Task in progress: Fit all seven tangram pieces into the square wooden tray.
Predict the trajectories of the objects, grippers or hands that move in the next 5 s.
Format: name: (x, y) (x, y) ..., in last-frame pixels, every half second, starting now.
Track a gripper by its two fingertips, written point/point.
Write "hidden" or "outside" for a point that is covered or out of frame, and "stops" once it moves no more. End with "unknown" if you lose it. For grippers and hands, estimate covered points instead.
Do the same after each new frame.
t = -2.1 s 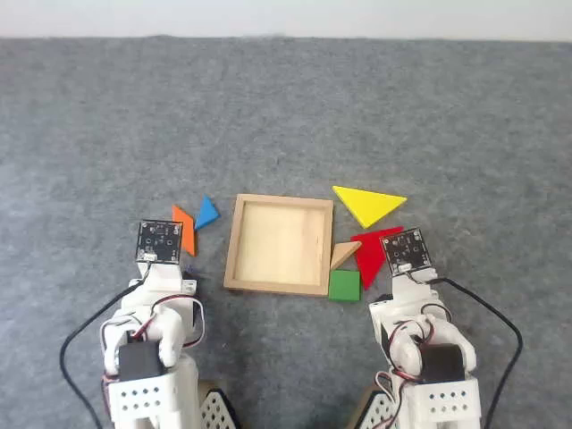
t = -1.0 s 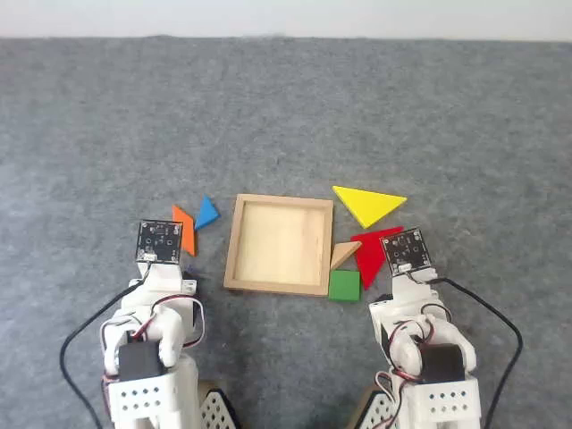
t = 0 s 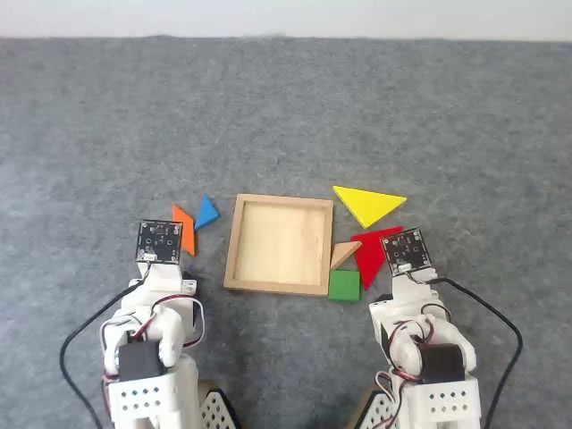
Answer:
large red triangle: (373, 251) (373, 251) (373, 251) (373, 251) (374, 253) (376, 255) (379, 258) (380, 259) (381, 261) stops
right gripper: (391, 279)/(399, 277) (394, 245)/(401, 243) (392, 212)/(400, 211) (388, 189)/(397, 187) (377, 212)/(389, 199) (369, 230)/(383, 206) (371, 231)/(378, 197) (375, 229)/(377, 193) (381, 226)/(377, 194) (383, 225)/(378, 194) (383, 219)/(382, 190)

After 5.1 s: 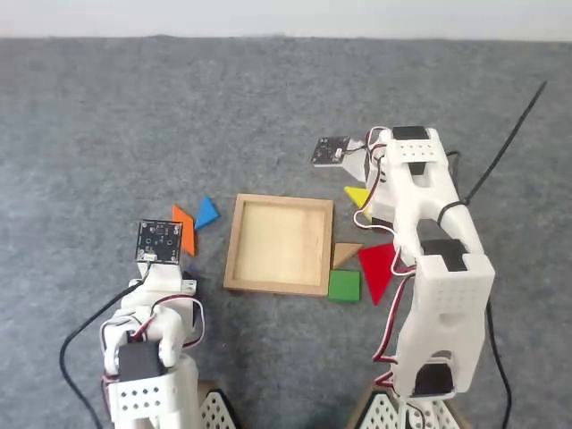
large yellow triangle: (380, 199) (371, 188) (348, 182) (316, 194) (283, 206) (284, 212) (284, 216) stops
right gripper: (382, 217)/(383, 189) (373, 207)/(375, 178) (349, 203)/(353, 173) (317, 215)/(320, 185) (284, 227)/(288, 197) (283, 234)/(288, 202) (305, 225)/(314, 195) (356, 227)/(380, 209) (364, 247)/(394, 245) (361, 252)/(394, 253) (358, 254)/(392, 256)

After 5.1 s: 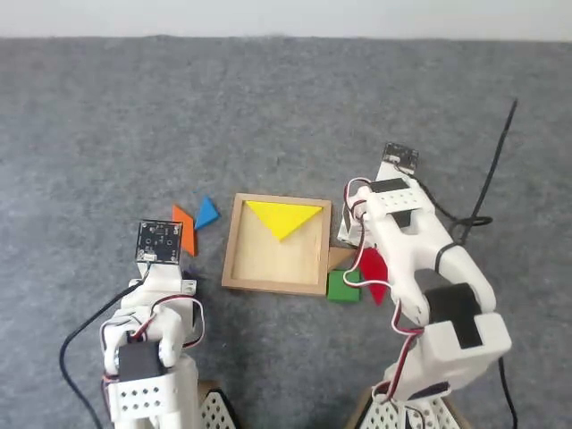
large red triangle: (382, 265) (383, 267) (384, 268) (384, 268) (384, 268) (385, 271) (385, 274) (384, 279) stops
right gripper: (357, 255)/(391, 256) (373, 247)/(404, 249) (388, 240)/(416, 242) (355, 252)/(388, 244) (365, 256)/(397, 250) (364, 260)/(396, 256) (363, 264)/(396, 260) (365, 266)/(398, 261) (378, 257)/(412, 252) (371, 271)/(404, 266) (362, 279)/(395, 273)

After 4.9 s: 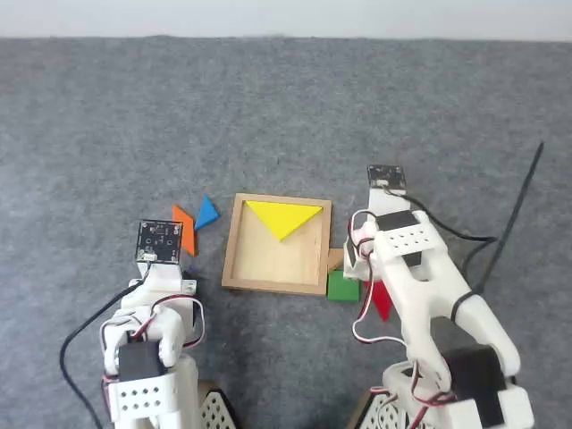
large red triangle: (384, 279) (385, 279) (396, 277) stops
right gripper: (362, 279)/(395, 273) (361, 281)/(395, 274) (375, 272)/(408, 273) (393, 258)/(425, 265) (410, 244)/(442, 257) (400, 250)/(430, 268) (383, 261)/(410, 282) (382, 261)/(410, 282) (380, 265)/(409, 284) stops

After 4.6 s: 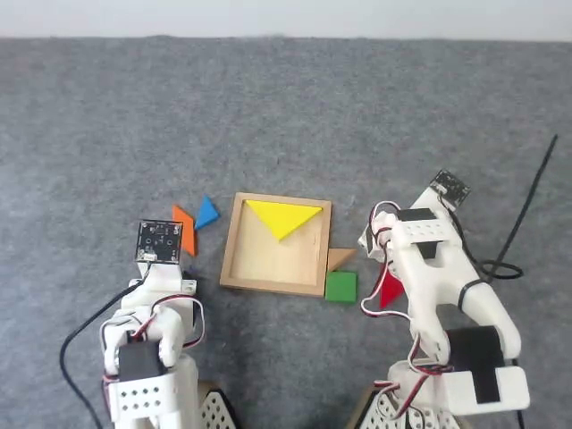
large red triangle: (399, 274) (399, 274) (401, 274) (401, 274) (401, 274) (402, 275) (403, 276) (404, 267) (405, 249) stops
right gripper: (378, 265)/(408, 282) (378, 265)/(408, 282) (380, 267)/(409, 283) (381, 267)/(409, 283) (381, 268)/(409, 283) (382, 268)/(410, 284) (383, 267)/(411, 284) (385, 259)/(413, 274) (387, 243)/(415, 255) stops

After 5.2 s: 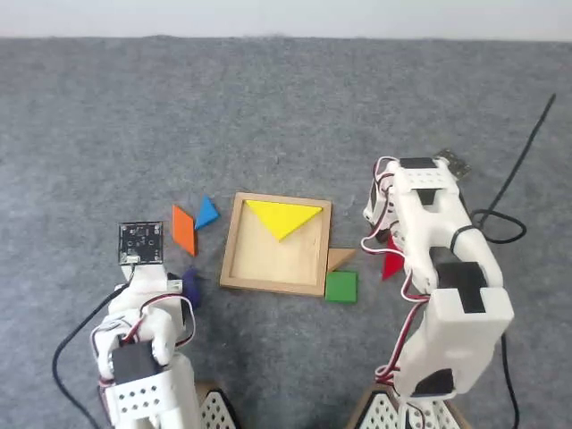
left gripper: (148, 265)/(156, 265) (155, 240)/(162, 240) (156, 235)/(163, 235) stops
right gripper: (387, 241)/(413, 257) (389, 232)/(414, 252) (387, 231)/(416, 250) (386, 230)/(418, 248) (385, 230)/(419, 246) (384, 231)/(420, 245) stops

